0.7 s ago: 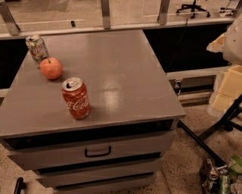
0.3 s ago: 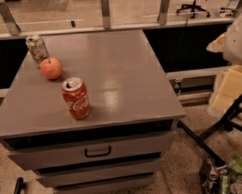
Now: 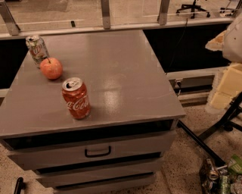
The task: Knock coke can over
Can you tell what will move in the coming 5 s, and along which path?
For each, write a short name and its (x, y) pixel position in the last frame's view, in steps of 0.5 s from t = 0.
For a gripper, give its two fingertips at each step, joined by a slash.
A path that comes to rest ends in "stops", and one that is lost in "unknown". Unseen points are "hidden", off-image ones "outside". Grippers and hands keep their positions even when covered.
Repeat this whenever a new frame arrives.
robot gripper: (212, 111)/(206, 47) (165, 101)/(164, 49) (131, 98)/(131, 53) (111, 98)/(111, 55) (109, 99)/(108, 55) (103, 105)/(98, 59) (97, 111)/(89, 62) (91, 113)/(85, 65) (83, 117)/(79, 70) (79, 114)/(77, 74) (71, 106)/(73, 82)

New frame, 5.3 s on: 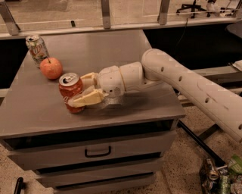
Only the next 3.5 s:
red Coca-Cola can: (72, 93) (79, 86) (90, 77) (107, 68) (125, 72) (138, 81) (126, 83) (114, 83)
robot gripper: (70, 103)/(73, 83) (76, 96)/(79, 76) (87, 87)/(90, 68) (103, 78)/(105, 61) (121, 81)/(123, 64) (133, 88)/(136, 71) (133, 95)/(138, 69) (132, 98)/(140, 64)

